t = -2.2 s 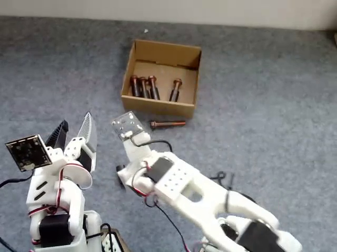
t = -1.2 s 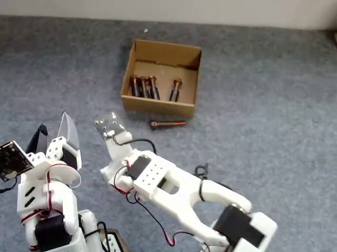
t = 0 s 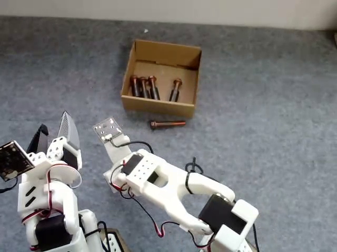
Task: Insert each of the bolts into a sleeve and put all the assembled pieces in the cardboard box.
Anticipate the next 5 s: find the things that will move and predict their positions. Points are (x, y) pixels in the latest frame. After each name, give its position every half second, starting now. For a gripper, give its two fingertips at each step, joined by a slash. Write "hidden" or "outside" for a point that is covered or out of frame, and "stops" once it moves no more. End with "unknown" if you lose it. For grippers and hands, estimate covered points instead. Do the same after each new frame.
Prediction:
copper bolt: (167, 124) (167, 124) (167, 124) (167, 124) (167, 124) (167, 124) (166, 127) (158, 140) (139, 151) (126, 155) (126, 155)
black sleeve: hidden hidden hidden (212, 128) (215, 128) (219, 127) stops
left gripper: (44, 125)/(65, 111) (45, 124)/(66, 111) (79, 124)/(102, 116) (121, 123)/(141, 124) (144, 121)/(160, 131) (152, 121)/(165, 136) (155, 123)/(163, 138) (145, 135)/(148, 146) (124, 144)/(129, 157) (109, 147)/(118, 161) (108, 145)/(121, 157)
right gripper: (122, 184)/(130, 177) (132, 180)/(141, 173) (176, 147)/(186, 145) (202, 133)/(213, 135) (208, 128)/(219, 131) (211, 127)/(223, 130) stops

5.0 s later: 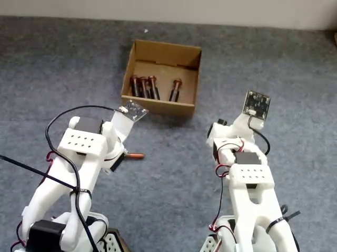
copper bolt: (126, 155) (126, 155) (129, 148) (132, 141) (135, 135) (134, 134) (133, 135) (129, 132) (124, 127) (121, 119) (117, 112)
black sleeve: (220, 127) (220, 127) (220, 127) (220, 127) (220, 127) (220, 127) (220, 127) (218, 129) (207, 135) (184, 143) (162, 152)
left gripper: (108, 145)/(121, 157) (110, 148)/(119, 163) (115, 144)/(126, 152) (121, 140)/(134, 141) (125, 137)/(141, 135) (123, 134)/(140, 132) (124, 131)/(137, 130) (125, 127)/(134, 127) (121, 122)/(130, 122) (117, 116)/(126, 116) (113, 110)/(123, 110)
right gripper: (213, 127)/(225, 130) (213, 127)/(225, 130) (213, 127)/(225, 130) (213, 127)/(225, 130) (213, 127)/(225, 130) (213, 127)/(225, 130) (213, 127)/(225, 130) (211, 129)/(223, 132) (200, 135)/(212, 136) (177, 145)/(190, 143) (155, 155)/(167, 149)

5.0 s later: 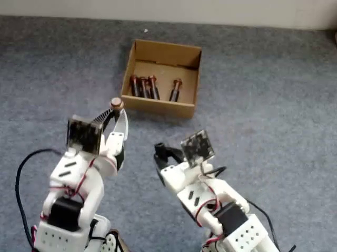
copper bolt: (117, 112) (121, 116) (124, 120) (127, 124) (131, 126) (134, 129) (139, 135) (143, 141) (158, 137) (168, 125) (165, 93)
black sleeve: (162, 152) (155, 147) (148, 142) (142, 138) (143, 139) (143, 140) (143, 141) (144, 143) (158, 138) (168, 126) (166, 95)
left gripper: (113, 110)/(123, 110) (115, 113)/(127, 112) (117, 116)/(131, 115) (120, 119)/(135, 118) (123, 121)/(139, 120) (126, 123)/(142, 122) (126, 122)/(147, 126) (119, 120)/(145, 126) (106, 123)/(119, 125) (107, 130)/(110, 130) (108, 132)/(111, 132)
right gripper: (155, 155)/(167, 149) (149, 152)/(160, 143) (142, 149)/(153, 137) (137, 146)/(147, 132) (138, 146)/(147, 132) (138, 147)/(148, 132) (139, 148)/(150, 132) (138, 147)/(150, 134) (151, 139)/(164, 131) (160, 126)/(175, 120) (158, 95)/(172, 90)

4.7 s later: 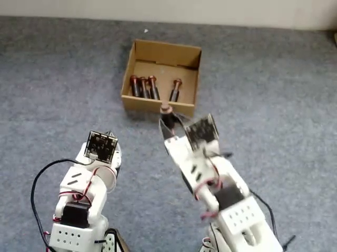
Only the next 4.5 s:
copper bolt: (168, 119) (163, 76) hidden (170, 88) (179, 90) stops
black sleeve: (168, 120) (164, 78) hidden (170, 93) (178, 96) stops
assembled bolt with sleeve: (175, 91) hidden hidden hidden (190, 93) stops
left gripper: (108, 132)/(111, 132) (108, 132)/(111, 132) (108, 132)/(111, 132) (108, 132)/(111, 132) (108, 132)/(111, 132) (108, 132)/(111, 132) (106, 144)/(110, 144) (100, 173)/(104, 173) (98, 177)/(102, 177) (96, 181)/(101, 181)
right gripper: (160, 120)/(175, 115) (156, 78)/(170, 74) (155, 81)/(173, 78) (159, 84)/(167, 83) (171, 111)/(175, 110) (193, 129)/(196, 128) (194, 146)/(197, 145) (203, 167)/(206, 165) (203, 173)/(206, 171) (204, 178)/(207, 176)

